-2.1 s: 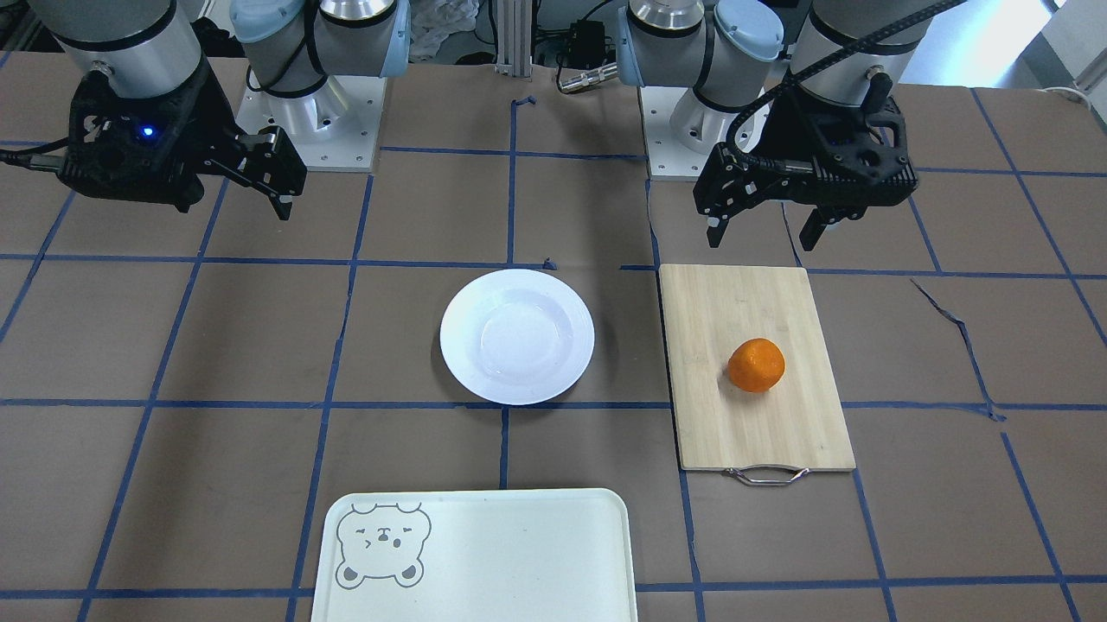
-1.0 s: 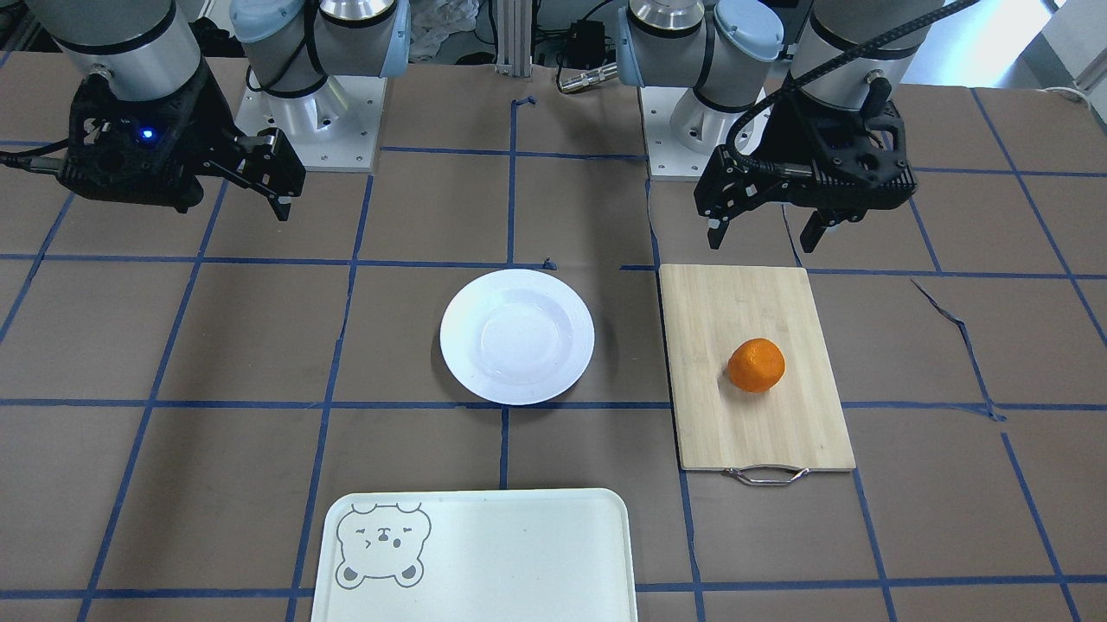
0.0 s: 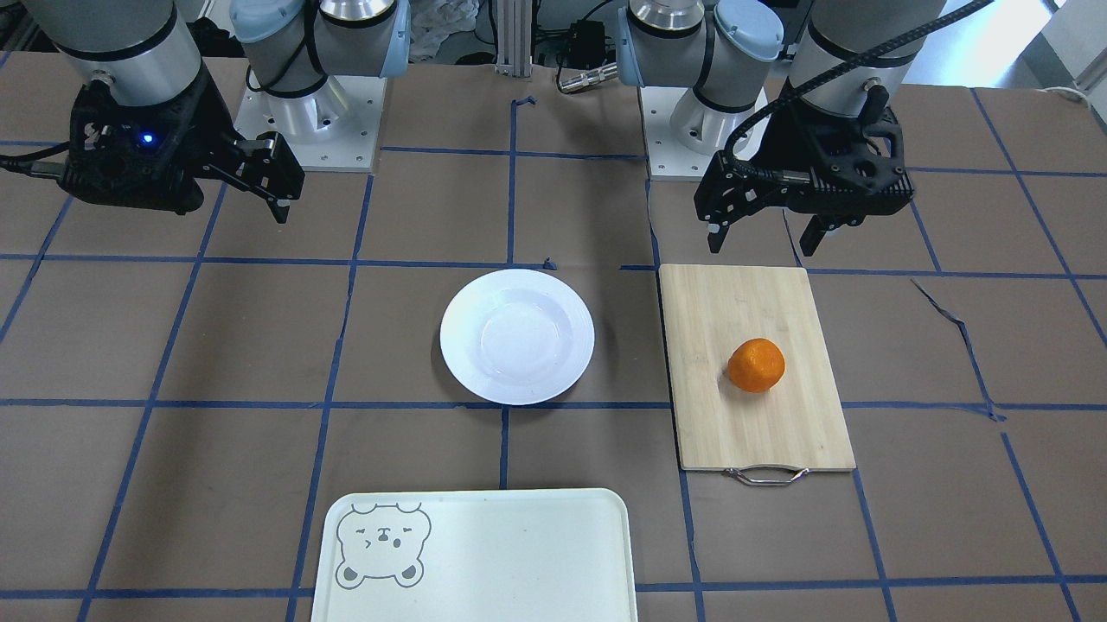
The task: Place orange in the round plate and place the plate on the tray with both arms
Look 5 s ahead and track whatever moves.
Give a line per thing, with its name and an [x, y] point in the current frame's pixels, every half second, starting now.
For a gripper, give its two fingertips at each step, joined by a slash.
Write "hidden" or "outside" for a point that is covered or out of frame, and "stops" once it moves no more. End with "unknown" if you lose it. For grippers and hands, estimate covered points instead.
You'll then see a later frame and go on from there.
orange: [756, 365] [756, 365] [756, 365] [754, 365] [751, 366] [740, 365] [702, 361] [628, 351] [553, 342] [514, 337] [514, 336]
robot's left gripper: [803, 247]/[718, 247] [805, 247]/[721, 247] [815, 295]/[739, 297] [811, 346]/[745, 348] [791, 363]/[730, 363] [777, 365]/[727, 364] [721, 356]/[673, 354] [603, 319]/[556, 328] [549, 318]/[498, 330] [609, 337]/[546, 349] [700, 326]/[626, 331]
robot's right gripper: [282, 217]/[190, 209] [282, 217]/[190, 209] [281, 218]/[190, 210] [282, 218]/[190, 210] [284, 218]/[193, 210] [285, 218]/[194, 211] [288, 218]/[198, 211] [287, 221]/[196, 213] [282, 225]/[193, 217] [286, 233]/[198, 225] [327, 297]/[250, 297]

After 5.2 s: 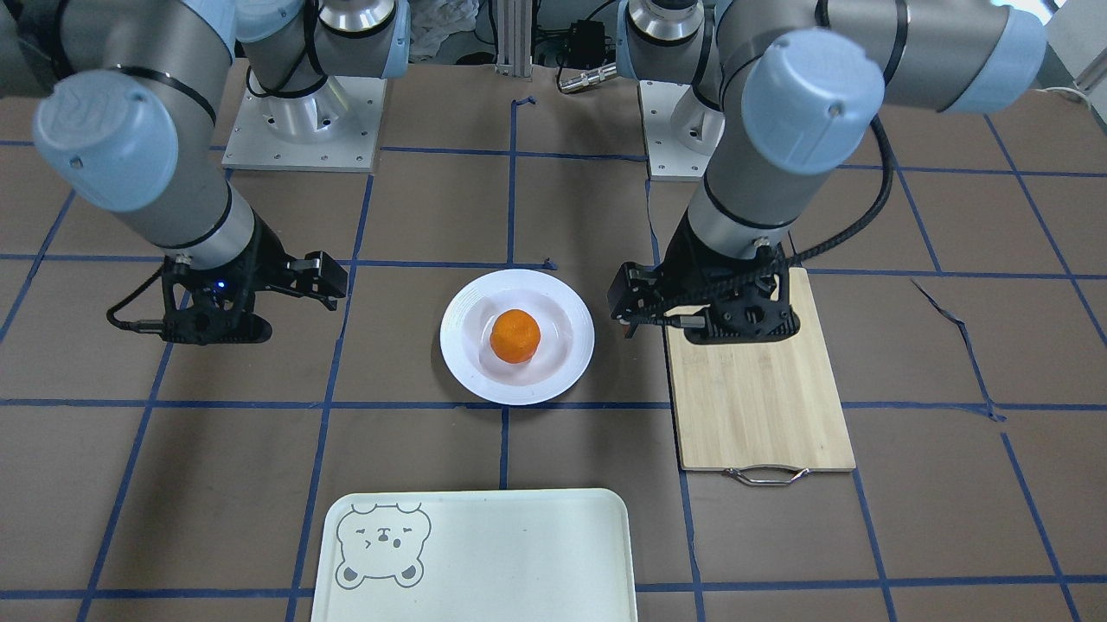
orange: [514, 335] [514, 335] [514, 335] [514, 335] [516, 337] [528, 350] [538, 361] [536, 369] [534, 377] [531, 388] [520, 416]
white round plate: [517, 337] [517, 337] [517, 337] [517, 337] [518, 337] [522, 336] [524, 339] [515, 353] [507, 368] [498, 384] [489, 408]
robot's left gripper: [724, 297]/[644, 299] [738, 241]/[652, 240] [762, 226]/[678, 226] [790, 228]/[705, 224] [796, 211]/[712, 209] stops
robot's right gripper: [353, 329]/[282, 333] [420, 369]/[361, 379] [459, 372]/[409, 387] [484, 363]/[439, 381] [489, 363]/[455, 378] [481, 365]/[467, 371] [479, 369]/[466, 376] [474, 387]/[463, 394] [465, 395]/[460, 399] [451, 399]/[448, 401] [427, 437]/[425, 439]

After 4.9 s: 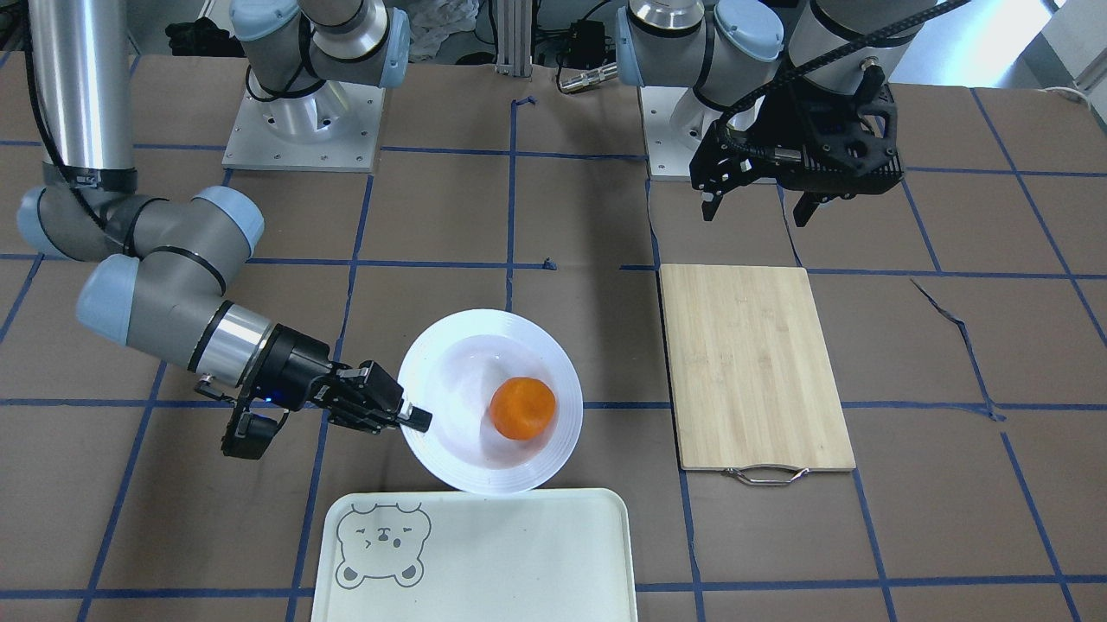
orange: [521, 408] [514, 481] [508, 554] [507, 590] stops
white round plate: [490, 401] [481, 468] [473, 535] [472, 568] [480, 570] stops
robot's right gripper: [431, 426]/[428, 428] [407, 539]/[405, 541] [400, 605]/[398, 606] [416, 620]/outside outside outside [343, 577]/[280, 568] [301, 417]/[224, 402] [304, 303]/[219, 290] [302, 254]/[214, 242] [300, 239]/[211, 226]

